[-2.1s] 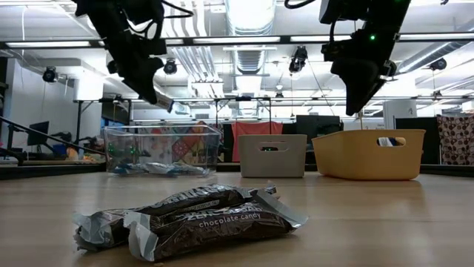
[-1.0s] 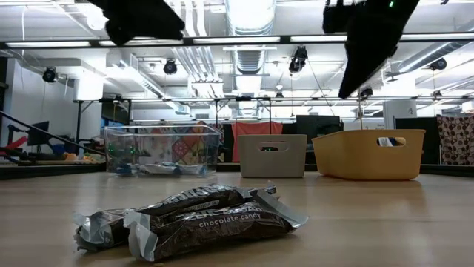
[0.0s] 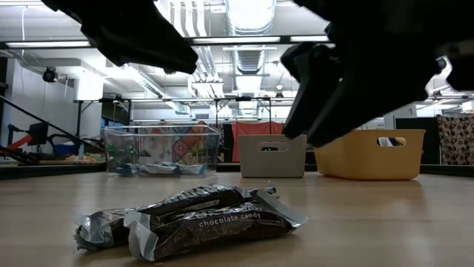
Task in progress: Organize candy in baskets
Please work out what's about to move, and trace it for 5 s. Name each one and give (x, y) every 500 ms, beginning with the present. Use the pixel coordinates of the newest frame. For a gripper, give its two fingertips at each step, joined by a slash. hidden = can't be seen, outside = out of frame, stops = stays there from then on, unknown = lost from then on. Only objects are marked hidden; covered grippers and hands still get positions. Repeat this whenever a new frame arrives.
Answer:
brown wrapped chocolate candy: (238, 199) (242, 199) (236, 199) (222, 196) (240, 157) (294, 188) (294, 188) (294, 188) (291, 188) (295, 187) (303, 188)
brown wrapped chocolate candy: (161, 214) (158, 215) (149, 216) (135, 217) stops
robot's left gripper: (194, 68)/(195, 62) (191, 69)/(193, 63) (191, 69)/(193, 63) (193, 67)/(195, 61) (188, 75)/(190, 70) (187, 82)/(189, 77) (187, 95)/(190, 92) (189, 94)/(192, 91) (191, 92)/(194, 88) (191, 91)/(194, 88) (187, 94)/(190, 89)
robot's right gripper: (311, 137)/(291, 132) (281, 170)/(261, 158) (264, 213)/(249, 197) (249, 211)/(249, 210) (269, 150)/(269, 150) (322, 156)/(322, 156) (325, 159)/(320, 157) (308, 174)/(291, 163) (308, 207)/(287, 192) (301, 199)/(300, 198) (300, 138)/(300, 138)

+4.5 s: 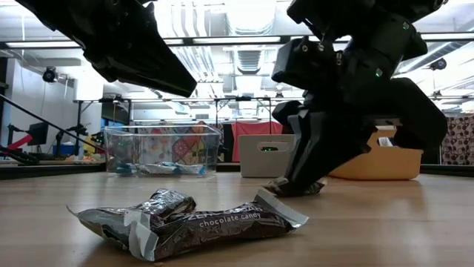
brown wrapped chocolate candy: (294, 187) (303, 188) (312, 188) (319, 189) (319, 189) (318, 190) (318, 189) (317, 186) (324, 149) (319, 85) hidden
robot's left gripper: (191, 91)/(194, 88) (188, 93)/(191, 88) (181, 97)/(182, 90) (174, 102)/(175, 94) (182, 95)/(183, 90) (183, 94)/(185, 88) (184, 93)/(186, 87) (186, 92)/(188, 86) (185, 90)/(187, 85) (157, 59)/(158, 58) (151, 62)/(155, 59)
robot's right gripper: (302, 200)/(300, 199) (300, 143)/(300, 143) (308, 99)/(308, 99) (310, 115)/(310, 115) (329, 131)/(325, 131) (320, 179)/(306, 172) (310, 203)/(304, 199) (307, 181)/(307, 181) (311, 142)/(311, 142) (310, 80)/(310, 80) (349, 116)/(350, 116)

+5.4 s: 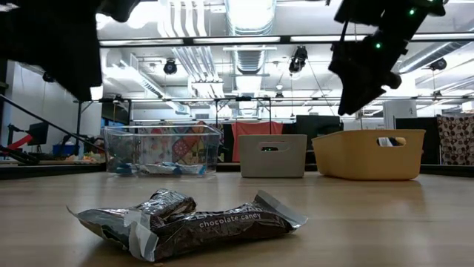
brown wrapped chocolate candy: (135, 217) (135, 217) (135, 217) (134, 219) (136, 214) (152, 178) (179, 96) (207, 14) (180, 16) (194, 18) (224, 27)
robot's left gripper: (91, 98)/(98, 88) (115, 117)/(130, 106) (148, 142)/(186, 135) (152, 174)/(192, 180) (162, 209)/(187, 219) (192, 169)/(193, 169) (248, 11)/(248, 11) (223, 15)/(223, 15) (188, 11)/(188, 11) outside (232, 18)/(232, 18)
robot's right gripper: (341, 112)/(348, 112) (340, 105)/(346, 106) (341, 103)/(347, 104) (342, 103)/(347, 104) (343, 105)/(348, 106) (344, 105)/(349, 106) (353, 94)/(354, 96) (357, 83)/(356, 88) (348, 74)/(347, 80) (306, 42)/(300, 51) (233, 46)/(236, 56)

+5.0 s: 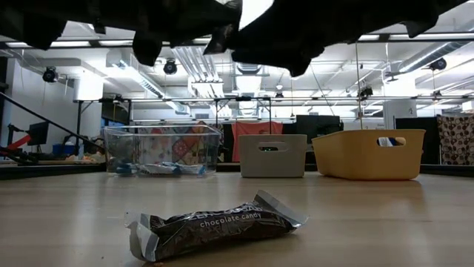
brown wrapped chocolate candy: (224, 27) (226, 27) (227, 31) (258, 46) (330, 88) (347, 109) hidden hidden hidden hidden hidden
brown wrapped chocolate candy: (215, 227) (215, 227) (215, 227) (215, 227) (215, 227) (215, 227) (215, 227) (215, 227) (215, 227) (220, 224) (225, 221)
robot's left gripper: (232, 18)/(232, 18) (235, 19)/(235, 19) (235, 20)/(238, 17) (231, 26)/(240, 16) (233, 27)/(241, 15) (226, 87)/(226, 71) (186, 109)/(181, 98) (168, 103)/(158, 80) (189, 85)/(178, 47) (215, 169)/(212, 157) (214, 214)/(218, 224)
robot's right gripper: (233, 46)/(236, 56) (222, 44)/(227, 55) (226, 55)/(226, 55) (250, 66)/(250, 66) (344, 98)/(344, 98) (360, 120)/(360, 120) (355, 120)/(360, 117) (356, 101)/(361, 102) (370, 76)/(372, 82) (377, 58)/(376, 67) (376, 54)/(375, 64)

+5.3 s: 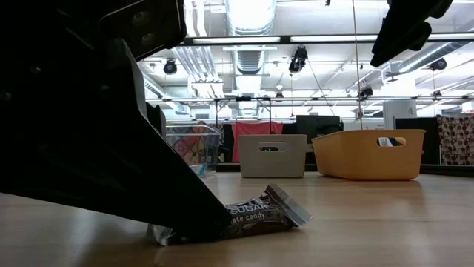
brown wrapped chocolate candy: (228, 219) (220, 199) (226, 161) (246, 111) (251, 122) (251, 187) (250, 197) (250, 195) (257, 181) (292, 125) (325, 105)
robot's left gripper: (217, 227)/(222, 240) (212, 204)/(213, 206) (223, 125)/(224, 126) (244, 97)/(247, 97) (261, 64)/(265, 64) (248, 84)/(251, 85) (182, 35)/(182, 34) (153, 23)/(152, 20) (141, 8)/(140, 5) outside (155, 28)/(155, 27)
robot's right gripper: (376, 53)/(375, 63) (367, 45)/(363, 57) (344, 33)/(332, 50) (304, 85)/(294, 97) (283, 91)/(278, 95) (289, 116)/(288, 117) (272, 151)/(259, 152) (267, 212)/(257, 203) (255, 197)/(254, 196) (276, 82)/(276, 83) (337, 105)/(338, 105)

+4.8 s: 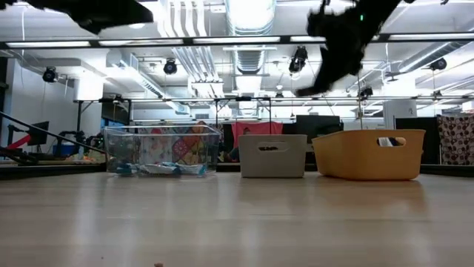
brown wrapped chocolate candy: (313, 90) (343, 126) hidden hidden hidden hidden hidden hidden hidden hidden hidden
robot's left gripper: (151, 15)/(151, 13) (151, 32)/(152, 29) (147, 17)/(147, 15) (126, 23)/(125, 21) (115, 30)/(114, 28) (111, 38)/(111, 36) (114, 54)/(114, 52) (116, 68)/(116, 66) stops
robot's right gripper: (312, 90)/(312, 91) (347, 117)/(351, 116) (336, 109)/(341, 110) (315, 89)/(315, 92) (321, 78)/(318, 82) (342, 67)/(338, 73) (357, 58)/(351, 63) (363, 65)/(357, 69) (376, 63)/(369, 68) (372, 79)/(366, 82) (368, 86)/(364, 90)

